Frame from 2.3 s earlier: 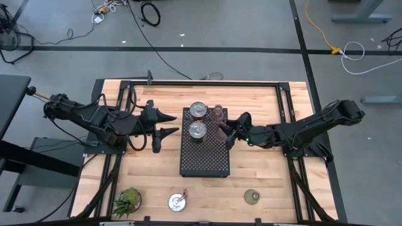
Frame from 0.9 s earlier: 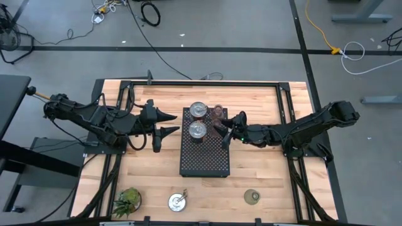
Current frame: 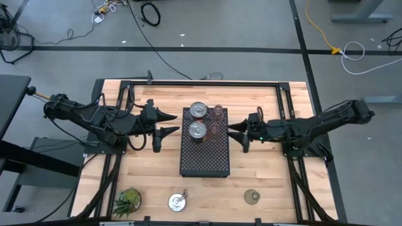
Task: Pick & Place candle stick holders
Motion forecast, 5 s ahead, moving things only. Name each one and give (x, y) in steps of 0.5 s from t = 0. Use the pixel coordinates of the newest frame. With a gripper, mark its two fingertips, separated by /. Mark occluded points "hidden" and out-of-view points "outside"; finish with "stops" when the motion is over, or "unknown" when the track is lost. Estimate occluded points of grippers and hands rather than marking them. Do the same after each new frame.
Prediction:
robot's right gripper: (226, 132)/(228, 126) (251, 169)/(251, 166) (263, 184)/(264, 182) (270, 199)/(272, 196) (263, 204)/(269, 197) (253, 197)/(261, 192) (252, 201)/(260, 195) (250, 199)/(258, 194) (252, 200)/(260, 196) (253, 199)/(260, 195) (246, 203)/(254, 198)

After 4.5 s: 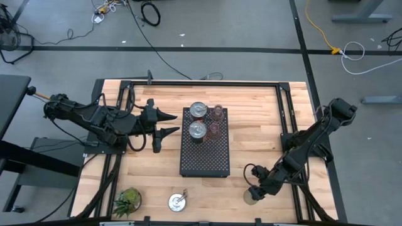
green glass candle holder: (251, 197) (249, 196) (246, 191) (245, 183) (243, 174) (241, 169) (240, 169) (239, 169) (239, 168) (238, 164) (240, 157)
robot's right gripper: (253, 199)/(260, 195) (246, 203)/(254, 198) (245, 196)/(252, 192) (241, 184)/(247, 181) (239, 177)/(245, 174) (238, 169)/(243, 166) (236, 166)/(242, 163) (240, 166)/(241, 165) (240, 167)/(240, 167) (242, 161)/(242, 161) (249, 154)/(249, 154)

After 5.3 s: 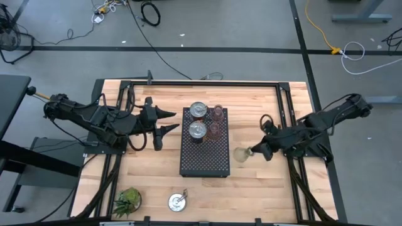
green glass candle holder: (242, 154) (232, 156) (222, 156) (218, 153) (217, 153) (217, 154) (217, 154) (218, 157) stops
robot's left gripper: (176, 114)/(179, 124) (175, 111)/(179, 121) (175, 111)/(179, 120) (175, 111)/(179, 120) (175, 111)/(179, 121) (175, 111)/(179, 120) (175, 111)/(179, 120) (175, 111)/(179, 120) (177, 116)/(179, 126) (175, 134)/(176, 142) (165, 164)/(167, 173)
robot's right gripper: (251, 150)/(251, 150) (242, 150)/(242, 150) (229, 151)/(229, 151) (224, 149)/(224, 149) (222, 150)/(222, 150) (222, 151)/(223, 150) (222, 149)/(222, 148) (220, 150)/(221, 148) (219, 148)/(221, 144) (221, 133)/(223, 130) (229, 124)/(231, 122)

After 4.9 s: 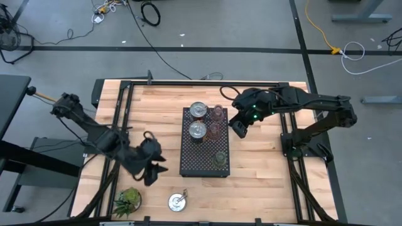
robot's left gripper: (167, 161)/(168, 169) (159, 184)/(162, 191) (173, 200)/(177, 206) (172, 198)/(179, 210) (177, 207)/(184, 219) (172, 205)/(181, 217) (169, 198)/(180, 209) (166, 196)/(177, 207) (169, 198)/(180, 209) (168, 197)/(179, 208) (167, 195)/(178, 206)
robot's right gripper: (228, 125)/(230, 122) (230, 124)/(231, 122) (234, 128)/(235, 125) stops

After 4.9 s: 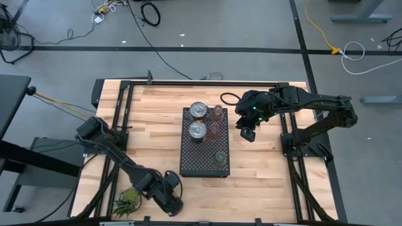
silver-topped glass candle holder: (174, 203) (178, 204) (180, 204) (181, 203) (181, 203) (180, 206) (181, 208) (183, 209) (186, 207) stops
robot's left gripper: (166, 195)/(178, 206) (167, 196)/(178, 207) (166, 196)/(178, 208) (173, 202)/(181, 215) (177, 194)/(182, 210) (179, 190)/(178, 208) (177, 197)/(176, 214) (178, 200)/(177, 217) (183, 197)/(183, 215) stops

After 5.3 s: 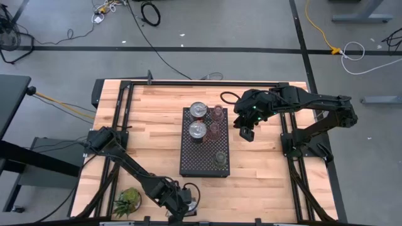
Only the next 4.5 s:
silver-topped glass candle holder: (186, 208) (179, 206) (180, 187) (185, 169) (188, 162) (188, 163) (187, 166) (188, 163) (189, 159) (186, 162)
robot's left gripper: (180, 202)/(182, 218) (170, 201)/(172, 219) (169, 175)/(171, 193) (177, 161)/(181, 178) (177, 159)/(181, 174) (175, 162)/(183, 174) (173, 164)/(188, 171) (180, 161)/(195, 166) (180, 158)/(196, 163) (177, 160)/(193, 166)

